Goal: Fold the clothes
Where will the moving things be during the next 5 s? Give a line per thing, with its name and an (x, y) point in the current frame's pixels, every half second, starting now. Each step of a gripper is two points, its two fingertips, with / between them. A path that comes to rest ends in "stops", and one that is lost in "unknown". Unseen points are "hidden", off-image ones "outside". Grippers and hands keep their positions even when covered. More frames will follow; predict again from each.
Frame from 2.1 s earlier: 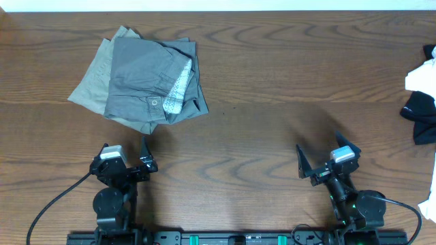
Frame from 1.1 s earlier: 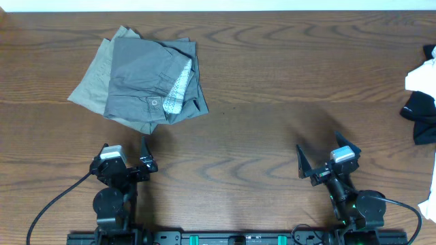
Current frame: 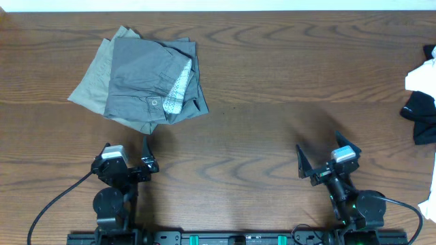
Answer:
dark navy garment: (424, 118) (424, 118) (424, 118) (424, 118) (424, 118) (424, 118) (424, 118) (412, 104) (398, 86) (298, 101) (302, 107)
robot's left gripper: (111, 144)/(146, 139) (117, 138)/(152, 135) (115, 113)/(150, 106) (120, 114)/(154, 107) (120, 113)/(155, 107) (120, 112)/(155, 106) (123, 112)/(157, 106) (124, 112)/(158, 106) (124, 116)/(159, 110) (122, 116)/(157, 111) (133, 118)/(167, 115)
robot's right gripper: (297, 145)/(331, 132) (302, 136)/(333, 130) (293, 92)/(325, 95) (345, 60)/(376, 73) outside outside outside outside (378, 35)/(378, 35) (266, 74)/(266, 74) (280, 69)/(292, 68)

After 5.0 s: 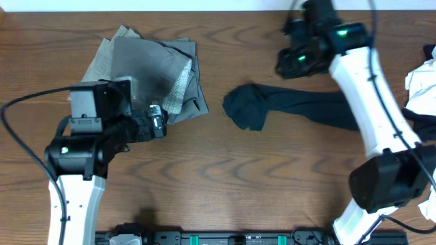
dark navy garment: (302, 107) (304, 107) (305, 108) (305, 108) (305, 108) (305, 108) (309, 106) stops
robot's left gripper: (133, 118)/(167, 115) (163, 117)/(195, 120) (164, 112)/(197, 116) (164, 113)/(197, 116) (164, 113)/(197, 116) (165, 113)/(197, 116) (207, 108)/(235, 123) (244, 114)/(268, 132) (269, 125)/(282, 143) (270, 129)/(271, 131) (261, 102)/(261, 103)
robot's right gripper: (280, 69)/(292, 68) (344, 77)/(357, 83) (341, 85)/(351, 90) (337, 87)/(348, 92) (335, 90)/(347, 97) (342, 89)/(342, 89) (364, 63)/(364, 63) (363, 62)/(363, 62) (356, 62)/(356, 62) (356, 63)/(356, 63) (368, 66)/(368, 66)

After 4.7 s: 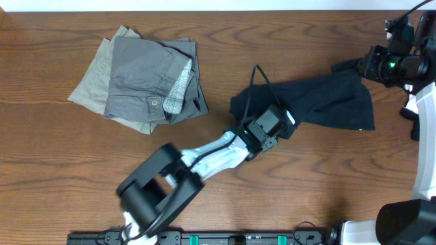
dark navy garment: (311, 103) (309, 105) (311, 105) (311, 105) (311, 105) (311, 105) (309, 106) (310, 108) (313, 115) (360, 134) (386, 141)
robot's left gripper: (264, 125)/(265, 126) (253, 100)/(255, 101) (280, 127)/(287, 137) (281, 128)/(287, 137) (284, 123)/(290, 131) (286, 119)/(293, 128) (285, 124)/(286, 124) (269, 102)/(270, 102) (230, 85)/(230, 85) (180, 79)/(182, 80) (267, 93)/(277, 107)
robot's right gripper: (358, 63)/(358, 63) (374, 70)/(374, 70) (373, 71)/(373, 71) (373, 72)/(373, 72) (372, 73)/(372, 73) (372, 73)/(372, 73) (372, 75)/(372, 75) (379, 74)/(379, 74) (395, 77)/(395, 77) outside (431, 85)/(431, 85)

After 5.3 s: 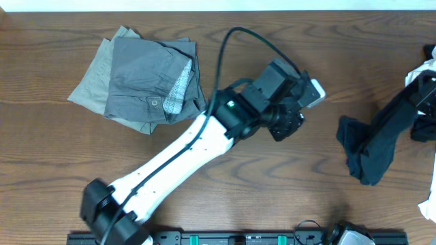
dark navy garment: (380, 137) (372, 122) (364, 107) (356, 94) (354, 90) (351, 85) (337, 76) (322, 75) (322, 75) (329, 79) (338, 88)
robot's left gripper: (297, 108)/(304, 121) (314, 117)/(322, 134) (320, 118)/(329, 139) (318, 117)/(327, 136) (318, 118)/(328, 138) (319, 117)/(329, 138) (333, 122)/(342, 142) (327, 95)/(338, 111) (298, 94)/(312, 106) (294, 97)/(312, 113) (308, 107)/(328, 126)
robot's right gripper: (421, 70)/(421, 70) (414, 39)/(414, 39) (410, 27)/(410, 27) (405, 24)/(405, 24) (407, 27)/(407, 27) (396, 25)/(396, 25) (373, 15)/(373, 15) (361, 17)/(361, 17) (365, 15)/(365, 15) (375, 23)/(375, 23) (384, 38)/(384, 38)

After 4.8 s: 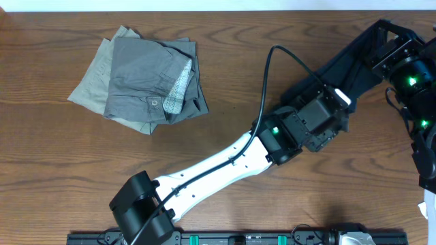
dark navy garment: (335, 81) (343, 99) (342, 95) (341, 89) (336, 82) (334, 81) (335, 99) (240, 137) (214, 139) (219, 128) (213, 125)
robot's left gripper: (309, 106)/(329, 125) (307, 108)/(326, 127) (314, 113)/(333, 133) (327, 116)/(346, 136) (330, 113)/(343, 123) (324, 121)/(325, 121) (282, 111)/(282, 112) (215, 83)/(216, 84) (213, 65)/(214, 65) (211, 39)/(212, 40) (198, 33)/(199, 33)
robot's right gripper: (376, 25)/(376, 25) (406, 58)/(406, 58) (410, 50)/(410, 50) (397, 34)/(397, 34) (383, 26)/(383, 26) (387, 24)/(387, 24) (397, 40)/(398, 40) (422, 61)/(422, 61) (321, 78)/(330, 78) (266, 102)/(274, 96) (244, 127)/(249, 117)

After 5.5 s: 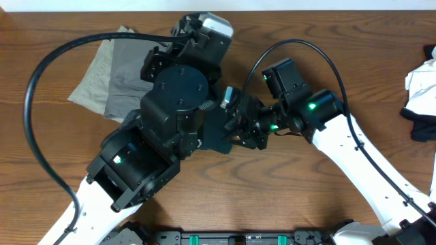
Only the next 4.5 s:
dark navy garment: (208, 122) (204, 119) (200, 115) hidden hidden (202, 114) hidden hidden hidden hidden
robot's left gripper: (178, 24)/(179, 24) (166, 19)/(167, 20) (151, 12)/(153, 12) (155, 11)/(156, 11) (165, 13)/(166, 13) (165, 13)/(166, 13) (158, 10)/(159, 10) (152, 11)/(153, 11) stops
robot's right gripper: (223, 140)/(226, 129) (220, 139)/(224, 128) (216, 136)/(220, 125) (203, 121)/(203, 119) (220, 94)/(222, 92) (204, 129)/(211, 118) (189, 140)/(196, 127) (175, 137)/(185, 124) (173, 127)/(187, 119) (189, 115)/(195, 113)

